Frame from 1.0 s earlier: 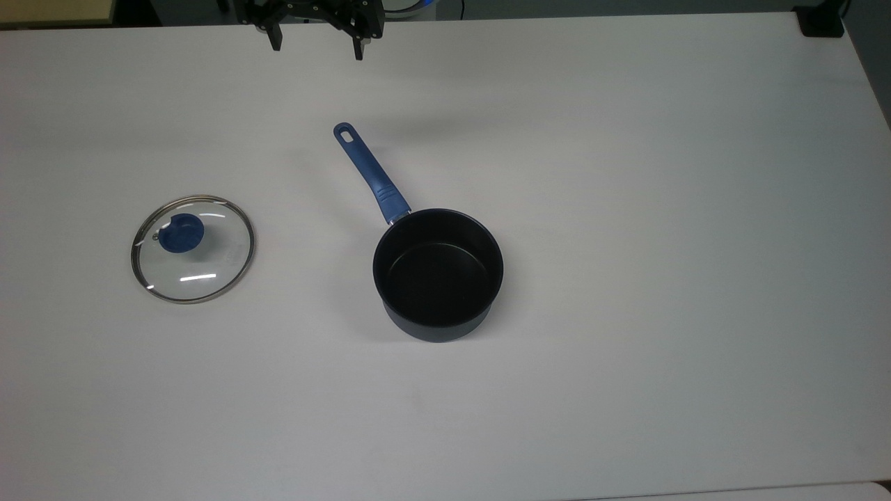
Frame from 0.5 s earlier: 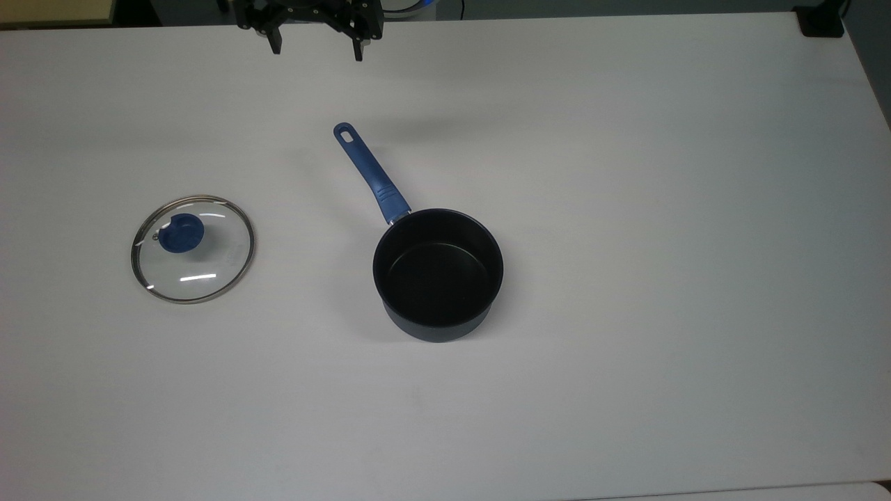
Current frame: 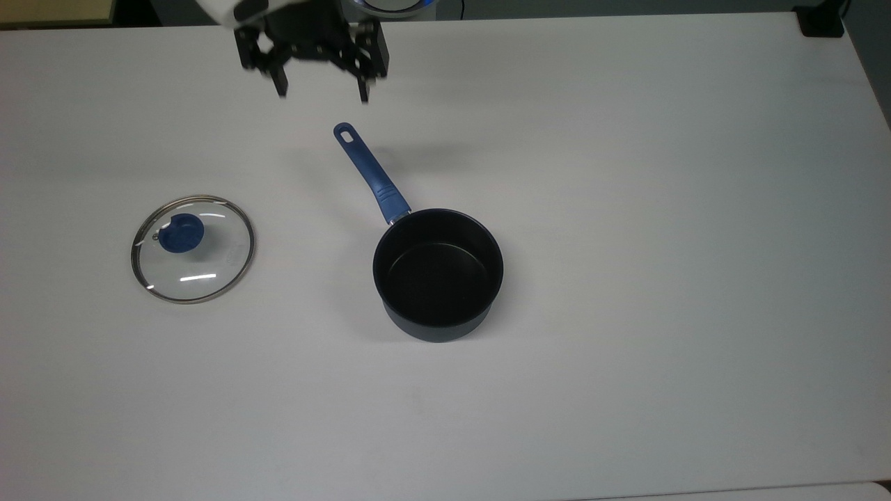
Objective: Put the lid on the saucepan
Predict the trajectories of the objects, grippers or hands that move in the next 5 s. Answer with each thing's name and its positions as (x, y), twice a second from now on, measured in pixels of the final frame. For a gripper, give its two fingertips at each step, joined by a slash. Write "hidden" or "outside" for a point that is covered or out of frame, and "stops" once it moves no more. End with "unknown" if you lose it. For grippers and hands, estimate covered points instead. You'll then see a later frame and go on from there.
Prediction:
glass lid with blue knob: (194, 248) (194, 248) (194, 248) (194, 248) (194, 248) (194, 248) (193, 248) (189, 246) (185, 239) (164, 197) (197, 190)
gripper: (287, 92)/(362, 99) (319, 158)/(389, 169) (254, 161)/(323, 175) (121, 153)/(182, 175) (119, 196)/(171, 222) (139, 210)/(184, 241) (161, 217)/(205, 247) (169, 224)/(198, 244) (166, 224)/(196, 244) (141, 167)/(174, 187) (148, 154)/(183, 173)

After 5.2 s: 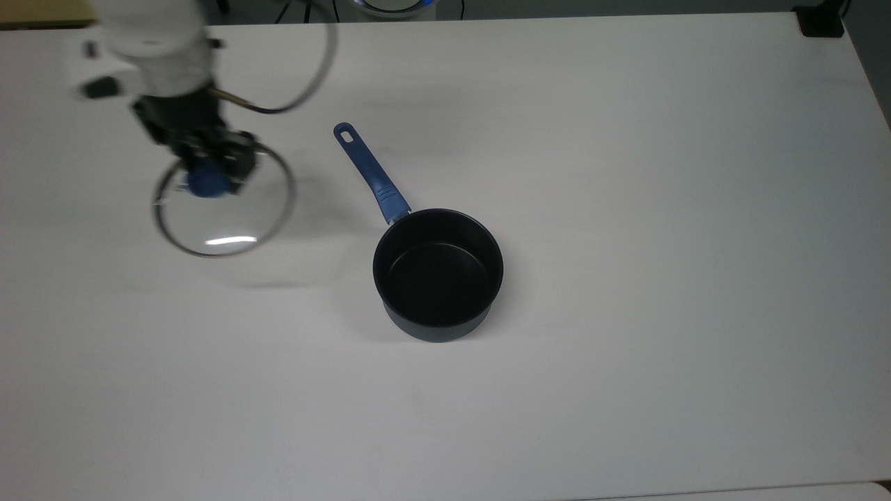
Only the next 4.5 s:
glass lid with blue knob: (224, 198) (324, 219) (412, 238) (421, 260) (429, 262) (438, 264) stops
gripper: (197, 169)/(235, 187) (333, 197)/(375, 214) (389, 215)/(431, 232) (399, 241)/(440, 259) (409, 243)/(450, 260) (420, 246)/(461, 263) (421, 251)/(461, 268) (417, 254)/(460, 272) (396, 238)/(463, 267) (318, 103)/(390, 123)

